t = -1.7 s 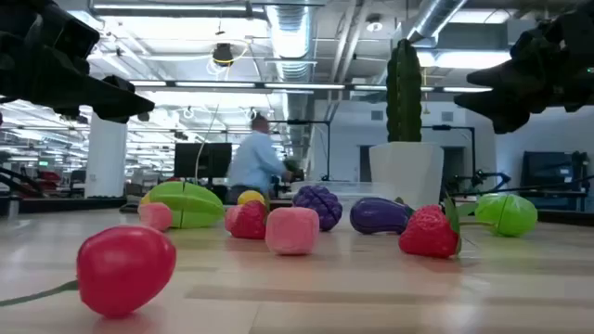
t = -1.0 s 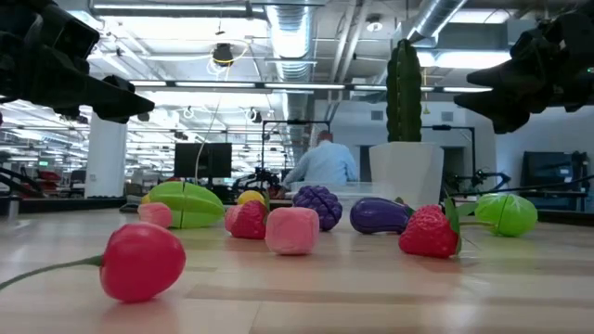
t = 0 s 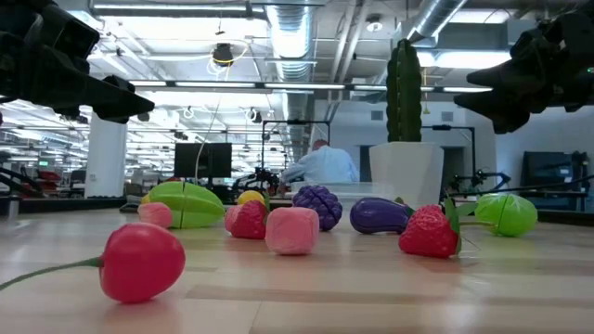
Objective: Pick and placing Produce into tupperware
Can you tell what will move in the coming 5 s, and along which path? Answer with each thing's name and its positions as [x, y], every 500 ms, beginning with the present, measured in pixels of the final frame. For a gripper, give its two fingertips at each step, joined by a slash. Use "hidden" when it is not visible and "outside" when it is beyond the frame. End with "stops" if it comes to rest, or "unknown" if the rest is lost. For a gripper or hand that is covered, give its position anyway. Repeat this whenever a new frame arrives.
robot's left gripper: [152, 108]/[123, 99] [152, 108]/[123, 99] [154, 109]/[127, 100] [161, 108]/[143, 97] [157, 119]/[147, 91] [160, 125]/[162, 92] [159, 123]/[167, 96] [161, 63]/[148, 17] [158, 77]/[146, 33] [157, 94]/[148, 51] [154, 106]/[147, 65]
robot's right gripper: [468, 80]/[455, 102] [468, 80]/[455, 102] [468, 80]/[455, 102] [463, 79]/[454, 102] [461, 54]/[454, 90] [457, 67]/[453, 99] [458, 67]/[454, 103] outside/[459, 23] [480, 47]/[472, 80] [527, 109]/[512, 128] [533, 145]/[518, 155]

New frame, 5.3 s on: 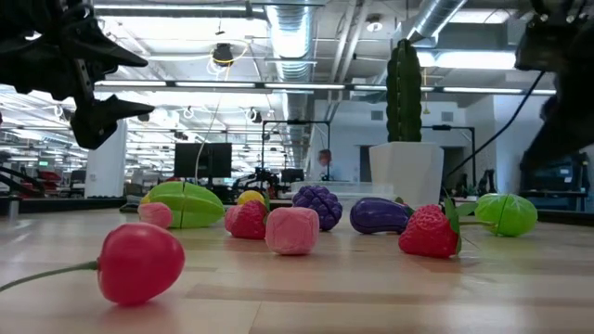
green toy cabbage: [506, 214] [506, 214] [486, 214] stops
robot's left gripper: [153, 108]/[147, 67] [152, 113]/[146, 73] [151, 118]/[146, 79] [148, 126]/[144, 88] [148, 127]/[146, 89] [147, 132]/[146, 95] stops
robot's right gripper: [527, 160]/[523, 170] [516, 188]/[523, 193] [502, 195]/[506, 201] [491, 197]/[498, 205] [469, 196]/[475, 203] [479, 226]/[480, 227] [472, 226]/[476, 227] [469, 224]/[473, 226] stops

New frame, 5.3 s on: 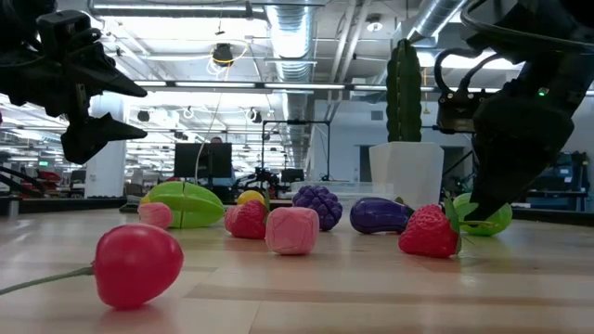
green toy cabbage: [482, 214] [480, 213] [478, 211] [460, 179] [415, 140] [372, 144] [348, 160] [347, 167] [350, 179] [348, 195] [347, 201]
robot's right gripper: [468, 222]/[471, 225] [468, 222]/[471, 225] [464, 220]/[467, 224] [448, 187]/[453, 199] [394, 124]/[402, 143] [352, 138]/[367, 153] [326, 161]/[344, 172] [331, 165]/[350, 173] [335, 168]/[354, 175] [334, 168]/[356, 176] [329, 145]/[347, 155]

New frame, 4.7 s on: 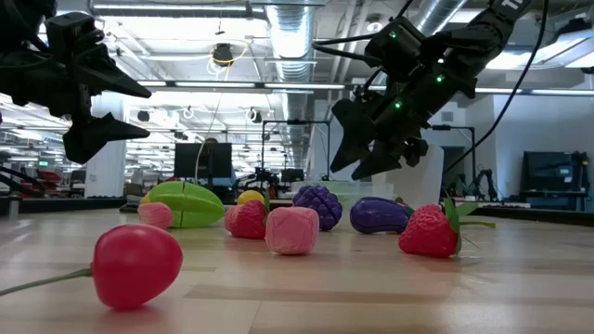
robot's right gripper: [333, 168]/[355, 177] [346, 130]/[361, 140] [397, 153]/[411, 159] [399, 171]/[424, 181] [398, 172]/[427, 187] [396, 178]/[431, 195] [386, 204]/[423, 219] [373, 213]/[410, 225] [370, 213]/[406, 224] [376, 216]/[400, 223] [377, 216]/[400, 223]

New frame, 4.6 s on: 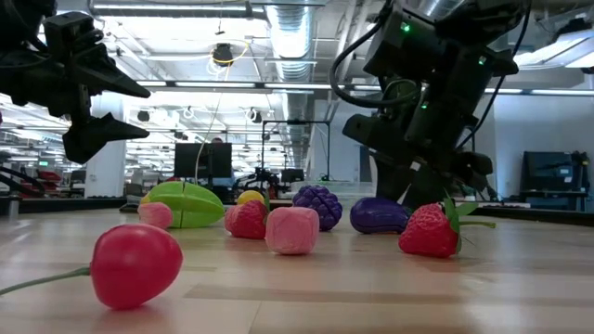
small red toy strawberry: hidden hidden hidden hidden hidden hidden hidden [360, 147] [360, 148] [359, 151] [356, 167]
robot's right gripper: [378, 216]/[399, 222] [378, 216]/[400, 223] [377, 216]/[400, 223] [375, 214]/[396, 221] [374, 214]/[395, 221] [360, 180]/[379, 190] [349, 131]/[365, 143] [353, 146]/[368, 153] [352, 146]/[367, 154] [350, 145]/[365, 154] [348, 165]/[363, 172]

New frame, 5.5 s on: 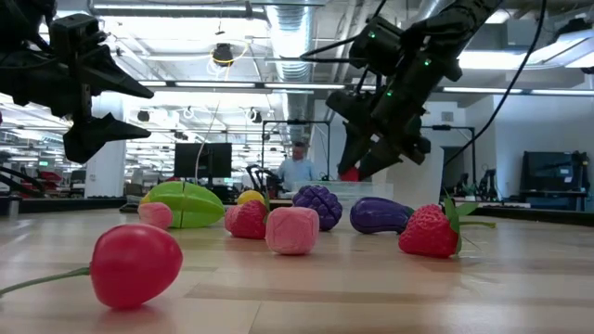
small red toy strawberry: [350, 174] [349, 205] stops
robot's left gripper: [150, 134]/[152, 99] [150, 135]/[153, 100] [150, 132]/[151, 97] [148, 140]/[154, 110] [169, 145]/[175, 132] [192, 133]/[196, 121] [163, 164]/[169, 159] [168, 192]/[169, 193] [169, 192]/[170, 195] [167, 199]/[167, 202] [167, 202]/[167, 206]
robot's right gripper: [341, 172]/[356, 179] [337, 168]/[357, 179] [343, 114]/[355, 127] [414, 108]/[423, 121] [474, 121]/[483, 137] [502, 121]/[510, 138] stops

